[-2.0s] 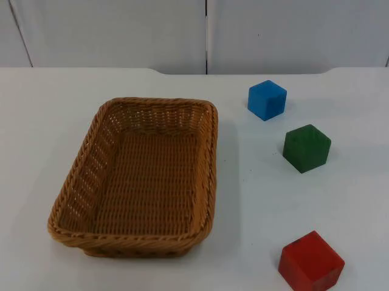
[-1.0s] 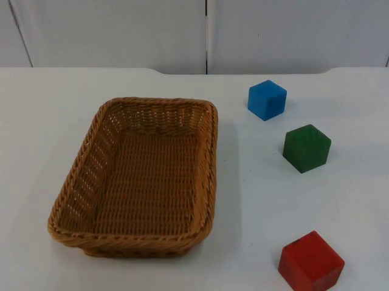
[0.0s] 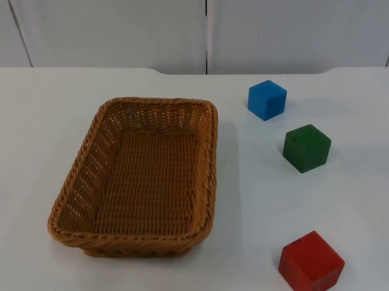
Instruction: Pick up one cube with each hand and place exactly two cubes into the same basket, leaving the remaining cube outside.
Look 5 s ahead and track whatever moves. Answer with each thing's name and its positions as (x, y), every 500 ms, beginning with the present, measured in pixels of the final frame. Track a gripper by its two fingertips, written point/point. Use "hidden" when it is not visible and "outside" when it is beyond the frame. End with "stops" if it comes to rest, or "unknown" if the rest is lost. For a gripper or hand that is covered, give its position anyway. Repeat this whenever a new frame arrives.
robot's left gripper: outside outside outside outside/(8, 52) (23, 26)/(81, 26) (132, 75)/(190, 107) (216, 131)/(268, 185) (250, 183)/(297, 243) (278, 192)/(322, 258) (298, 225)/outside (308, 229)/outside
robot's right gripper: outside outside outside outside (380, 6)/outside (340, 52)/outside (327, 79)/(374, 69) (312, 112)/(357, 101) (286, 123)/(327, 110) (285, 129)/(326, 116) (282, 136)/(322, 122)

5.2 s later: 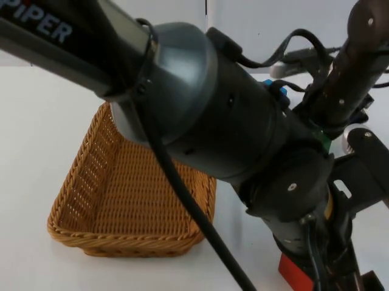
red cube: (311, 264) (311, 264) (311, 264) (315, 250) (318, 236) (322, 222) (322, 197) (270, 171) (197, 156) (142, 165) (134, 176)
green cube: (307, 149) (307, 149) (307, 149) (315, 110) (322, 71) (330, 32) (339, 14) (337, 21) (308, 31) (232, 51) (179, 81)
robot's left gripper: (310, 229)/outside (293, 224)/(332, 283) (299, 234)/outside (306, 250)/(329, 284) (308, 248)/(331, 282) (318, 204)/(345, 238) (318, 172)/(349, 208) (278, 160)/(307, 191) (180, 141)/(207, 162) (128, 156)/(156, 173) (114, 147)/(143, 161)
robot's right gripper: (282, 154)/(322, 140) (283, 159)/(322, 145) (284, 159)/(323, 145) (292, 158)/(319, 147) (301, 139)/(322, 131) (321, 34)/(347, 25) (327, 19)/(354, 10) (328, 22)/(355, 13) (306, 45)/(330, 38) (207, 60)/(229, 50) (162, 84)/(184, 74)

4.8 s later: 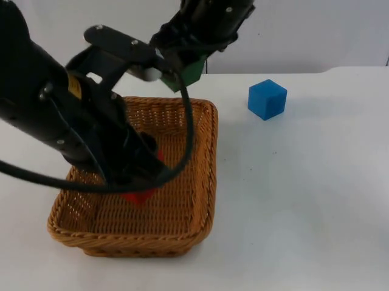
red cube: (137, 175) (131, 178) (127, 184) (128, 199) (129, 206) stops
green cube: (181, 68) (176, 100) (171, 127) (169, 134) (167, 143) (166, 147) stops
robot's left gripper: (123, 158)/(151, 175) (114, 143)/(143, 157) (114, 169)/(142, 183) (118, 197)/(145, 211) (119, 196)/(146, 210) (113, 182)/(155, 203) (97, 84)/(148, 102) outside/(85, 3) outside/(19, 10) outside outside
robot's right gripper: (169, 72)/(191, 62) (162, 88)/(184, 78) (160, 135)/(180, 125) (157, 139)/(178, 130) (157, 142)/(178, 133) (154, 139)/(180, 127) (142, 24)/(174, 16) outside outside (208, 2)/outside (275, 36)/(310, 22)

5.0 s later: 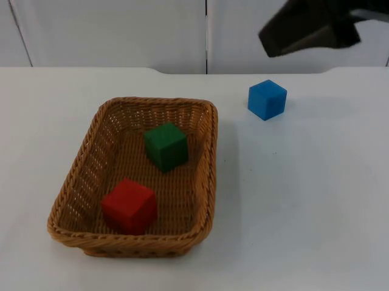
robot's right gripper: (275, 36)/(310, 22) (331, 54)/(365, 36) outside outside outside outside outside outside outside stops

